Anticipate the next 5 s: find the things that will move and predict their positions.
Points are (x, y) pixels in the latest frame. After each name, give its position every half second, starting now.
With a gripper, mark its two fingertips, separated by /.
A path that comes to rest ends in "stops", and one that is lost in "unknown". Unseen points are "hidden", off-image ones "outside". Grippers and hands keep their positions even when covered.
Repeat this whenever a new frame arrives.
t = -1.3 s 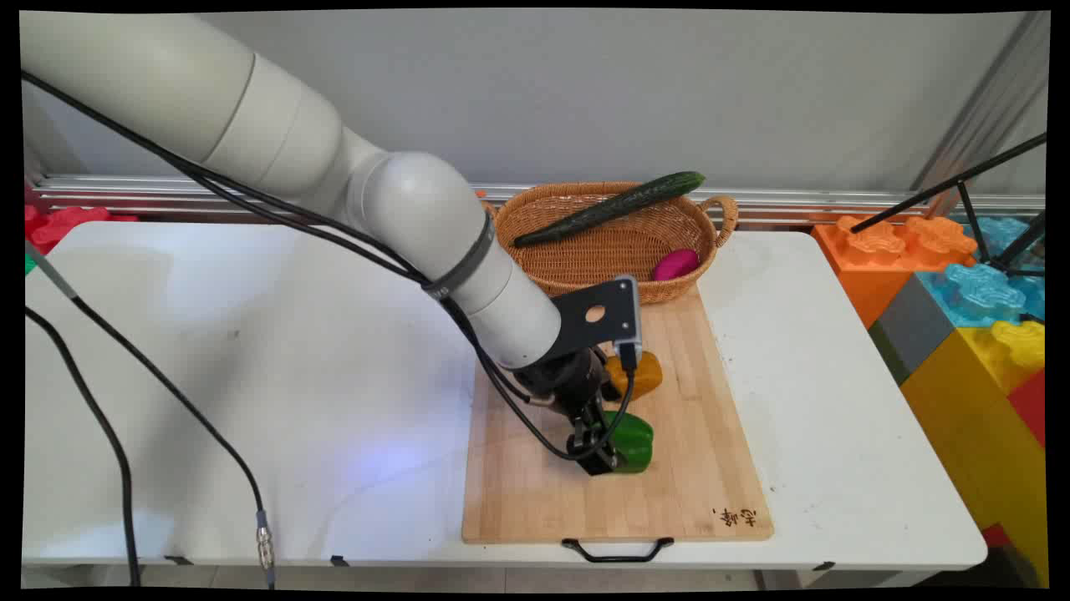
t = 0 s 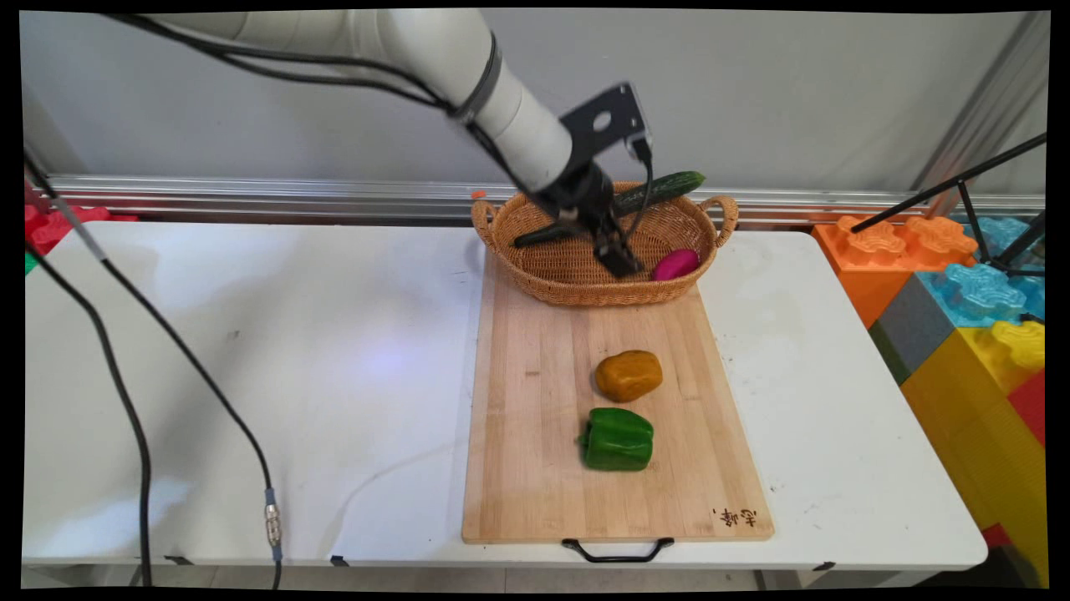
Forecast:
long green cucumber: (610, 207) (610, 207) (610, 207) (610, 207) (618, 196) (633, 176) (652, 158) (674, 189) (643, 236) (597, 283) (582, 318)
black two-finger gripper: (629, 275)/(622, 244) (617, 238)/(607, 210) (608, 230)/(598, 203) (603, 233)/(594, 207) (606, 224)/(598, 199) (615, 205)/(606, 181) (627, 189)/(619, 165) (643, 218)/(635, 193) (617, 262)/(610, 237) (582, 306)/(578, 281) (571, 338)/(568, 313)

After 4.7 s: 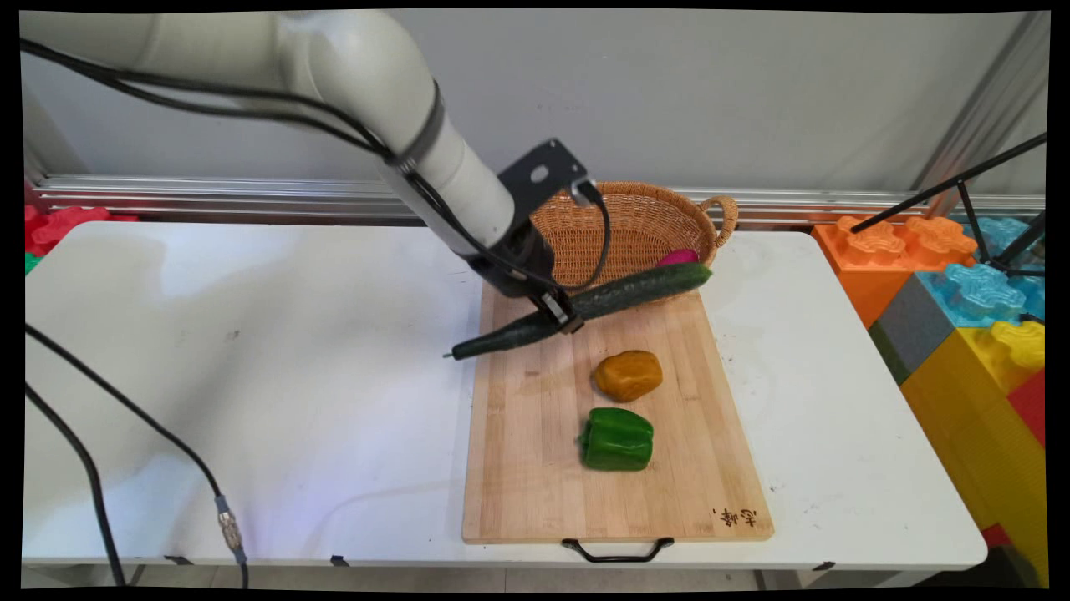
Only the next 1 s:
long green cucumber: (583, 307) (581, 326) (587, 339)
black two-finger gripper: (573, 329)/(570, 304) (569, 347)/(567, 321) (580, 361)/(577, 334)

